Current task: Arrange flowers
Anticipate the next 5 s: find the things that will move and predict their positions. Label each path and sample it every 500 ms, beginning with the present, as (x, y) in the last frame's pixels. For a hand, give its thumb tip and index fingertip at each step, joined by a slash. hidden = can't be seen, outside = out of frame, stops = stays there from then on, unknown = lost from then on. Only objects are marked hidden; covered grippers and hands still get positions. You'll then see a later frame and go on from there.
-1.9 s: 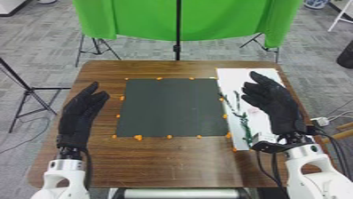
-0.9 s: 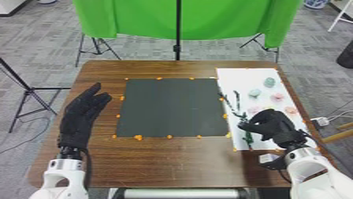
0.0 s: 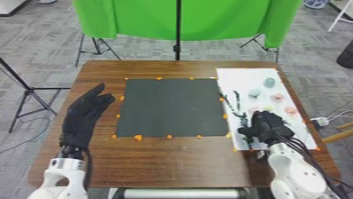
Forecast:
leafy green sprig: (247, 132) (244, 132) (248, 131) (207, 121) (209, 122) (210, 125) (207, 124) (203, 121) (198, 117) (176, 111) (148, 113)
left hand: (114, 98)/(104, 85) (114, 99)/(105, 86) (111, 99)/(101, 85) (101, 102)/(93, 90) (101, 100)/(93, 88) (105, 104)/(98, 92) (108, 107)/(101, 95) (110, 107)/(103, 95) (111, 107)/(105, 95) (113, 106)/(106, 94) (107, 103)/(100, 91)
right hand: (238, 130)/(253, 122) (239, 132)/(243, 123) (243, 129)/(248, 121) (205, 102)/(211, 97) (191, 108)/(200, 100) (194, 117)/(208, 108) (198, 120)/(212, 112) (196, 116)/(206, 109) (194, 112)/(200, 106) (174, 102)/(179, 95) (144, 104)/(147, 98)

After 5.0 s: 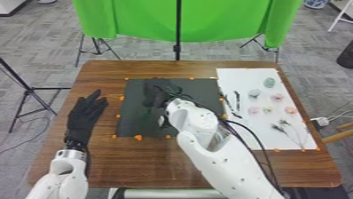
leafy green sprig: (148, 113) (145, 121) stops
thin branching stem with tufts: (291, 132) (291, 132) (291, 132) hidden hidden (292, 131) (273, 127) (224, 120) (175, 113) (168, 117) (161, 119)
left hand: (107, 103)/(100, 91) (109, 102)/(101, 90) (111, 103)/(105, 91) (106, 106)/(98, 94) (107, 108)/(99, 95) (107, 109)/(100, 97) (108, 110)/(101, 97) (110, 111)/(103, 98) (112, 111)/(105, 98) (115, 111)/(108, 98) (116, 112)/(110, 98)
right hand: (144, 104)/(147, 98) (138, 116)/(137, 108) (138, 118)/(136, 108) (213, 76)/(223, 61) (256, 110)/(269, 99) (286, 130)/(297, 123) (271, 125)/(278, 120) (219, 119)/(226, 114) (167, 112)/(174, 107) (160, 116)/(168, 110) (157, 117)/(165, 111)

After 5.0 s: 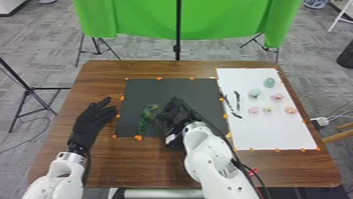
dark green forked stem: (232, 103) (232, 103) (232, 103) (232, 103) (232, 103) hidden (233, 103) (219, 109) (202, 117) (195, 120) (190, 122)
right hand: (157, 117)/(165, 111) (159, 116)/(167, 109) (181, 102)/(192, 95) (227, 89)/(243, 82) (222, 98)/(238, 91) (223, 103)/(228, 96) (225, 101)/(229, 95) (212, 107)/(216, 101) (196, 115)/(200, 108) (190, 113)/(196, 107) (188, 109)/(196, 103)

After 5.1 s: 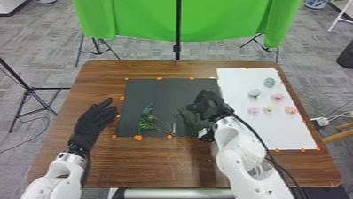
left hand: (117, 113)/(111, 99) (118, 113)/(112, 99) (119, 113)/(113, 99) (119, 113)/(113, 99) (119, 113)/(113, 99) (119, 113)/(113, 99) (114, 112)/(107, 99) (94, 107)/(84, 95) (95, 106)/(85, 93) (97, 104)/(86, 92) (98, 105)/(89, 93)
right hand: (187, 108)/(196, 102) (188, 114)/(194, 109) (192, 113)/(198, 107) (192, 113)/(200, 107) (213, 114)/(219, 107) (234, 115)/(238, 107) (248, 113)/(251, 106) (228, 104)/(230, 98) (180, 107)/(179, 100) (132, 110)/(127, 102) (125, 114)/(120, 104)

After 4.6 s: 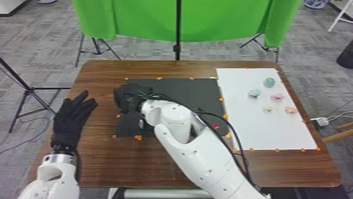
pale yellow flower: (268, 109) (268, 109) (268, 109) (268, 109) (268, 109) hidden hidden hidden hidden hidden (146, 99)
left hand: (97, 104)/(87, 92) (99, 105)/(89, 93) (100, 107)/(91, 94) (98, 109)/(89, 96) (97, 111)/(87, 98) (98, 112)/(89, 99) (98, 113)/(89, 101) (102, 111)/(93, 99) (106, 108)/(98, 96) stops
right hand: (122, 111)/(117, 102) (126, 114)/(121, 104) (142, 115)/(137, 105) (201, 109)/(203, 100) (261, 103)/(269, 95) (267, 112)/(271, 105) (241, 93)/(244, 86) (183, 85)/(183, 78) (143, 92)/(141, 84) (145, 95)/(142, 87) (166, 95)/(165, 87)

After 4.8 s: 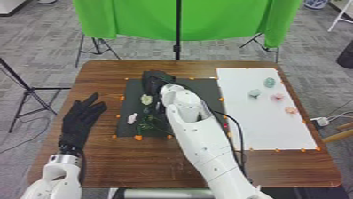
peach flower: (291, 111) (291, 111) (291, 111) (291, 111) (280, 97) (270, 83) (231, 84) (149, 109) (148, 115) (147, 121) (150, 120)
left hand: (106, 107)/(98, 94) (105, 109)/(97, 96) (104, 111)/(96, 98) (104, 113)/(95, 100) (104, 114)/(96, 101) (105, 114)/(96, 102) (105, 114)/(97, 101) (106, 112)/(98, 99) (107, 111)/(99, 98) stops
right hand: (148, 95)/(144, 87) (194, 95)/(196, 88) (240, 96)/(248, 90) (287, 97)/(300, 91) (279, 90)/(288, 84) (271, 83)/(276, 76) (234, 87)/(234, 80) (153, 109)/(147, 100) (152, 115)/(145, 106) (150, 121)/(142, 112) (153, 119)/(143, 110)

